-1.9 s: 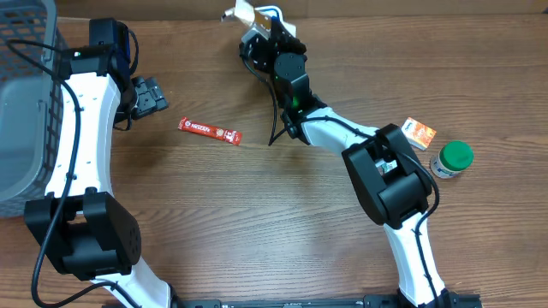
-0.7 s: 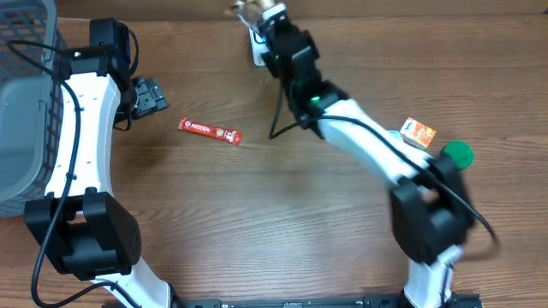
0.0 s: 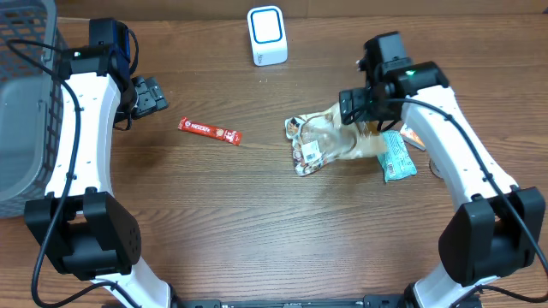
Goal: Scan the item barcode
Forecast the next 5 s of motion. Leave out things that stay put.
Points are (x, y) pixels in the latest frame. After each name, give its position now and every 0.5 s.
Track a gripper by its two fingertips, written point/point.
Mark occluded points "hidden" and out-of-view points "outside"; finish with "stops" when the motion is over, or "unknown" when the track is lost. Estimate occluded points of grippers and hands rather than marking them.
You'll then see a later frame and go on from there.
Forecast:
red Nescafe stick sachet: (210, 131) (210, 131) (210, 131) (210, 131) (211, 132) (235, 152) (248, 171) (250, 175) (249, 170) (252, 157) (255, 138)
robot's right gripper: (344, 112)/(386, 109) (279, 95)/(291, 93) (220, 140)/(238, 127) (210, 124)/(224, 113) (219, 138)/(226, 134) (247, 162)/(251, 161) (252, 180)/(260, 178) (239, 168)/(250, 163) (246, 172)/(246, 172) (252, 148)/(252, 148) (254, 134)/(254, 134)

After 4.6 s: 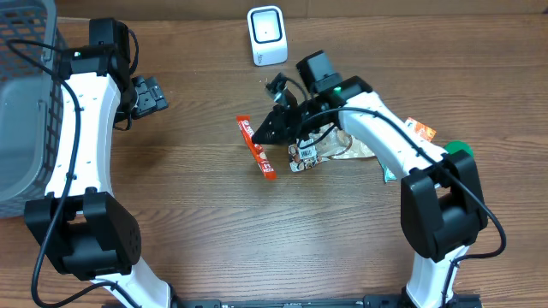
red Nescafe stick sachet: (256, 147) (254, 135) (253, 78) (267, 56) (264, 66) (236, 100) (228, 113) (227, 122) (232, 121) (251, 99) (265, 97)
robot's left gripper: (115, 126)/(157, 108) (115, 126)/(157, 108) (115, 126)/(156, 108) (115, 126)/(156, 108) (115, 126)/(156, 108) (115, 126)/(156, 108) (115, 126)/(156, 108) (115, 126)/(156, 108) (151, 114)/(181, 103) (212, 114)/(229, 116) (224, 97)/(233, 101)
robot's right gripper: (254, 142)/(254, 142) (255, 132)/(255, 132) (254, 71)/(254, 71) (271, 40)/(271, 40) (271, 48)/(271, 48) (235, 95)/(235, 95) (216, 116)/(216, 116) (221, 115)/(221, 115) (227, 116)/(227, 116) (257, 85)/(257, 85) (266, 92)/(266, 92)

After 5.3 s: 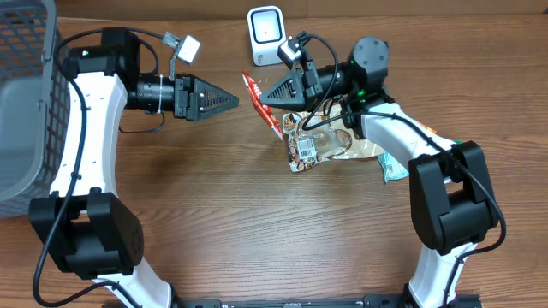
red Nescafe stick sachet: (263, 106) (248, 117) (245, 117) (241, 100) (212, 141) (200, 160) (203, 177) (208, 178) (216, 167) (222, 158) (226, 157)
robot's left gripper: (230, 94)/(236, 99) (245, 94)/(249, 99) (246, 96)/(247, 96) (238, 80)/(238, 80) (195, 129)/(197, 127) (179, 146)/(179, 146) (187, 168)/(187, 168) (194, 167)/(195, 167) (178, 164)/(206, 140) (181, 154)/(217, 134) (206, 141)/(233, 129)
robot's right gripper: (262, 101)/(262, 101) (249, 111)/(249, 111) (251, 110)/(249, 110) (258, 113)/(261, 127) (240, 156)/(259, 159) (232, 167)/(252, 165) (224, 182)/(240, 172) (217, 195)/(222, 189) (222, 190)/(222, 190) (229, 182)/(229, 182) (231, 179)/(231, 179)

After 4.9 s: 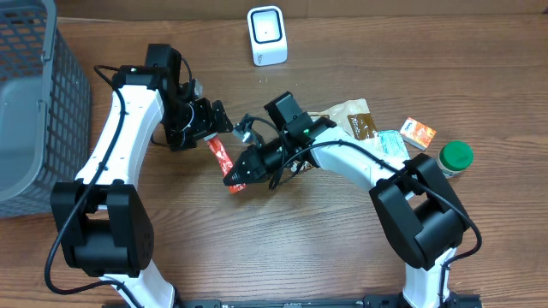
red Nescafe stick sachet: (223, 160) (232, 148) (232, 144) (230, 145) (230, 147) (227, 144) (226, 133) (225, 129) (225, 124) (211, 111) hidden
robot's left gripper: (200, 144)/(231, 130) (217, 130)/(239, 121) (215, 130)/(239, 120) (213, 126)/(236, 117) (213, 127)/(235, 118) (215, 128)/(233, 121) (219, 114)/(234, 105) (220, 103)/(227, 97) (223, 101)/(223, 101) (212, 94)/(212, 94) (183, 34)/(183, 34)
robot's right gripper: (228, 184)/(228, 183) (231, 170)/(232, 170) (234, 166)/(234, 166) (231, 167)/(232, 167) (235, 169)/(235, 169) (232, 166)/(232, 166) (227, 156)/(227, 156) (226, 153)/(226, 154) (226, 151)/(226, 151) (227, 148)/(243, 158) (253, 174)/(276, 182)

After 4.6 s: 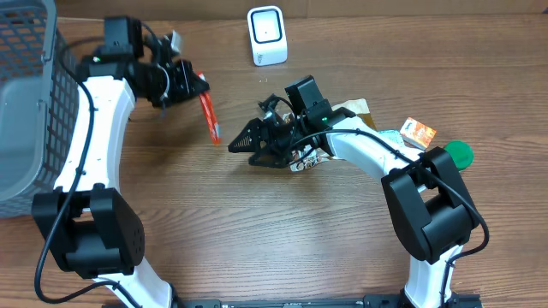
red Nescafe stick sachet: (208, 108) hidden hidden hidden (285, 25) (271, 40) (277, 31) (279, 32) (281, 33) hidden hidden
robot's left gripper: (205, 86)/(205, 86) (191, 29)/(191, 29) (202, 16)/(202, 16) (242, 29)/(242, 29) (288, 19)/(288, 19) (288, 37)/(288, 37) (292, 27)/(292, 27) (298, 8)/(298, 8) (301, 26)/(301, 26) (302, 21)/(302, 21) (312, 59)/(312, 59)
robot's right gripper: (232, 151)/(251, 162) (262, 186)/(281, 191) (307, 182)/(333, 183) (387, 153)/(432, 171) stops

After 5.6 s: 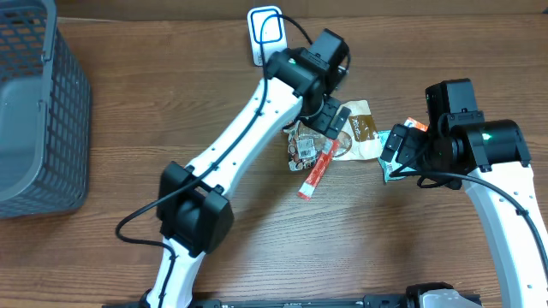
red Nescafe stick sachet: (319, 169) (320, 184) stops
robot's left gripper: (297, 110)/(335, 128) (228, 90)/(276, 96) (201, 86)/(250, 89) stops
robot's right gripper: (388, 152)/(433, 170) (388, 152)/(433, 170) (388, 152)/(433, 170) (388, 152)/(433, 170) (403, 153)/(450, 172) (416, 162)/(464, 181) (429, 177)/(477, 195) (446, 204)/(495, 218) (460, 241)/(508, 249) (445, 268)/(493, 281) (431, 266)/(478, 280)

